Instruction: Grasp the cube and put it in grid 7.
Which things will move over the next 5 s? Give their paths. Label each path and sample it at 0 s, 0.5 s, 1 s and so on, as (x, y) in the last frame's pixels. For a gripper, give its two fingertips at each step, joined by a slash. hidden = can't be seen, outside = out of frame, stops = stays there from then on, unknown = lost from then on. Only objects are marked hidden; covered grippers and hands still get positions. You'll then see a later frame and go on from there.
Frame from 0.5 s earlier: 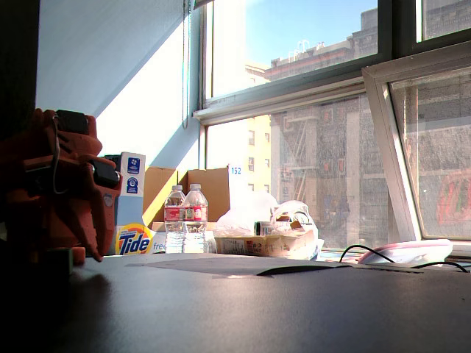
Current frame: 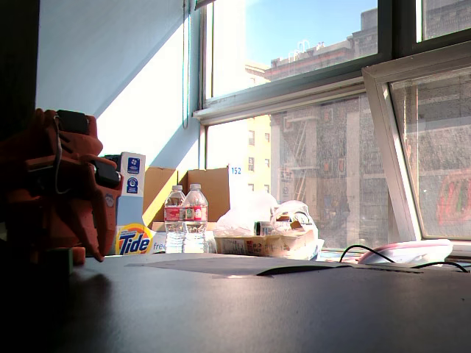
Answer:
orange robot gripper: (102, 260)/(105, 255) (102, 260)/(105, 255) (102, 260)/(105, 255) (102, 260)/(105, 255) (102, 260)/(105, 255) (102, 260)/(105, 255) (103, 261)/(106, 256) (102, 261)/(105, 256) (102, 262)/(105, 257) (102, 262)/(105, 257) (88, 228)/(98, 223)

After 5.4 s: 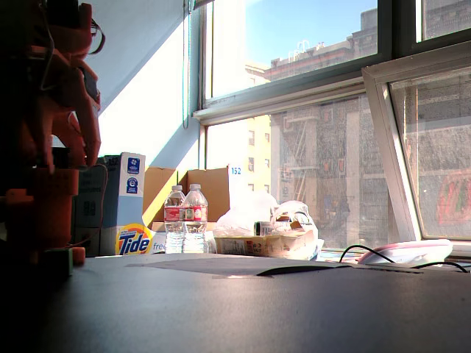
small green cube: (57, 263) (57, 263) (57, 263) (50, 263) (88, 241) (159, 205) (228, 228) (235, 236) (242, 244) (248, 251) (248, 251)
orange robot gripper: (52, 173)/(91, 166) (41, 239)/(104, 235) (36, 258)/(98, 252) (32, 267)/(76, 264) (76, 248)/(104, 243) (151, 215)/(174, 204) (224, 235)/(234, 224) (220, 208)/(231, 198) (216, 181)/(227, 172) (189, 167)/(198, 159) (117, 222)/(121, 217)

